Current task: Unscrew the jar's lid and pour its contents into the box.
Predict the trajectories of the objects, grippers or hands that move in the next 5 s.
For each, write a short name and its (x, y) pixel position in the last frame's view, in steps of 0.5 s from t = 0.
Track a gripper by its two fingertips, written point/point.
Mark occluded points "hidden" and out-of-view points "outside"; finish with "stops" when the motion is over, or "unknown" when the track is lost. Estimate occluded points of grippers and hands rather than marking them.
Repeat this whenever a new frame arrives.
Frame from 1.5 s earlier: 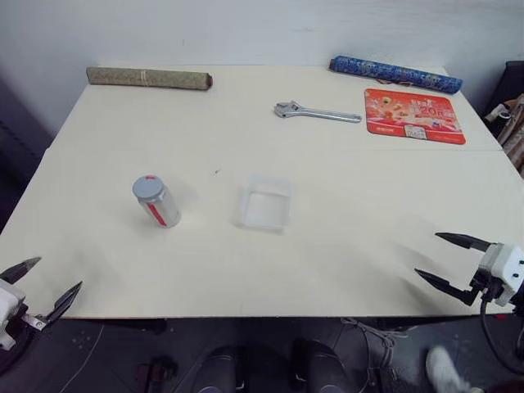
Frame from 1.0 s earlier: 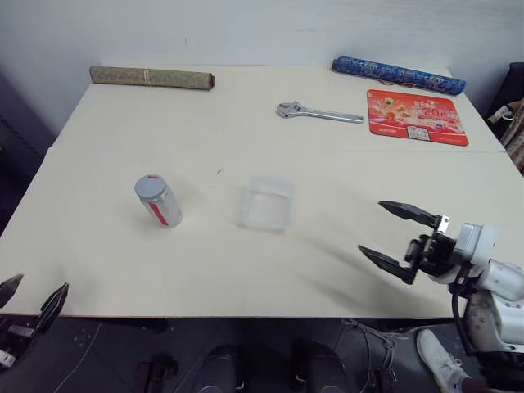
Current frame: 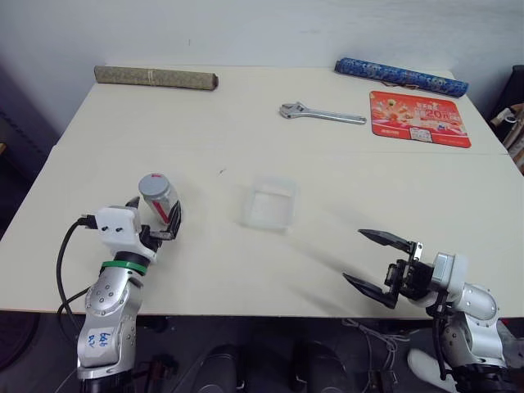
silver jar with red label: (162, 201) (195, 198) (228, 195) (254, 194) (257, 197) (267, 214) (264, 190) (265, 189) (266, 192) (267, 194) (268, 196)
grey round lid: (154, 186) (189, 180) (224, 175) (253, 172) (255, 176) (267, 196) (261, 167) (264, 166) (266, 169) (267, 171) (268, 173)
left gripper: (138, 196)/(179, 201) (183, 185)/(212, 202) (228, 173)/(244, 203) (262, 166)/(270, 206) (264, 170)/(273, 210) (277, 189)/(287, 230) (271, 165)/(282, 203) (273, 164)/(285, 200) (276, 167)/(288, 201) (277, 169)/(290, 202) (278, 171)/(291, 204)
right gripper: (358, 230)/(342, 273) (315, 193)/(298, 239) (272, 156)/(255, 204) (244, 138)/(228, 185) (245, 154)/(232, 192) (246, 176)/(251, 216) (260, 140)/(258, 195) (272, 132)/(266, 183) (287, 132)/(280, 177) (284, 135)/(277, 182) (248, 137)/(240, 188)

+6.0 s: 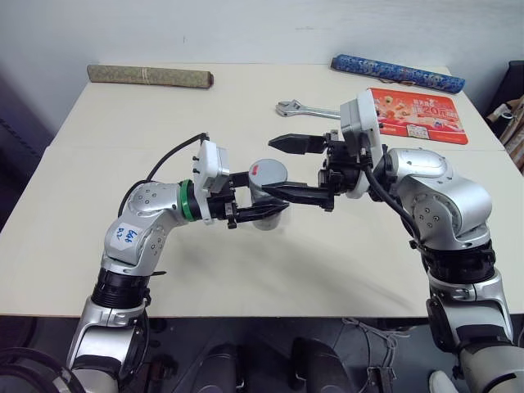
silver jar with red label: (268, 197) (268, 197) (268, 199) (265, 198) (228, 180) (206, 144) (233, 140) (266, 137) (259, 142) (210, 145) (122, 188)
grey round lid: (268, 174) (269, 175) (269, 176) (295, 127) (380, 210) (386, 220) (394, 224) (395, 224) (395, 224) (386, 221) (387, 223)
small brown seed: hidden hidden hidden hidden hidden hidden hidden hidden (277, 201) (279, 209) (285, 211)
left gripper: (278, 173)/(290, 205) (278, 174)/(290, 205) (278, 174)/(290, 206) (276, 174)/(287, 207) (237, 160)/(251, 186) (215, 125)/(228, 148) (247, 122)/(251, 152) (283, 143)/(292, 139) (272, 150)/(282, 149) (205, 133)/(231, 146) (106, 174)/(139, 177)
right gripper: (268, 143)/(261, 188) (256, 156)/(252, 202) (249, 155)/(245, 193) (278, 111)/(278, 133) (377, 194)/(361, 209) (391, 185)/(368, 213) (369, 193)/(349, 229) (371, 193)/(348, 227) (368, 195)/(344, 227) (363, 198)/(341, 234) (344, 199)/(328, 246)

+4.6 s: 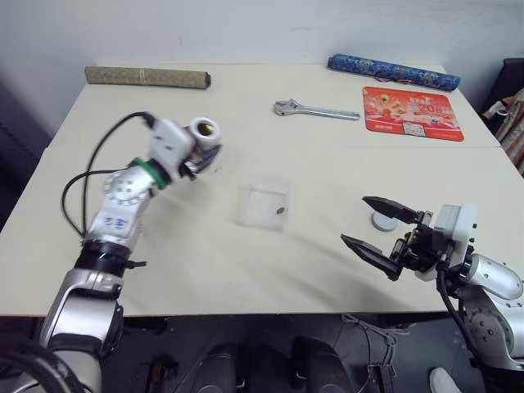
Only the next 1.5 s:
silver jar with red label: (200, 146) (102, 199) (96, 209) (93, 213)
left gripper: (192, 129)/(221, 146) (85, 185)/(118, 185) (85, 210)/(123, 210) (79, 250)/(115, 270)
right gripper: (362, 198)/(341, 236) (340, 200)/(324, 249) (345, 206)/(329, 251) (405, 233)/(387, 275)

